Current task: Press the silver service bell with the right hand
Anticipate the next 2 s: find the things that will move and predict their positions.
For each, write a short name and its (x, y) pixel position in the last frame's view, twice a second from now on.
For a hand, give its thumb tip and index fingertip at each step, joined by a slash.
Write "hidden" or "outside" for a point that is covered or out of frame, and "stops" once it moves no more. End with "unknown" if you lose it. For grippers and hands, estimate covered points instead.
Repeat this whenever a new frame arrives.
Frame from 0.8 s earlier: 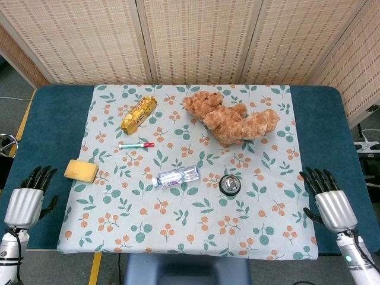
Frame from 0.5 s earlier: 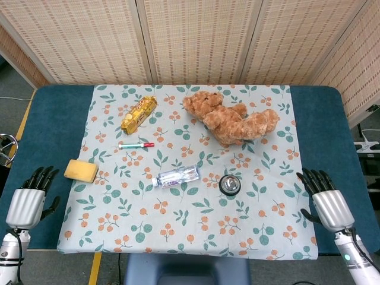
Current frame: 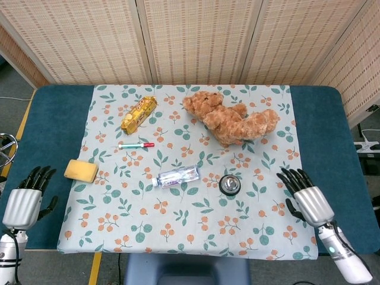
right robot hand: (287, 199)/(277, 174) (245, 183)/(229, 167) (220, 185)/(205, 173) (223, 182)/(210, 170) (273, 182)/(257, 160)

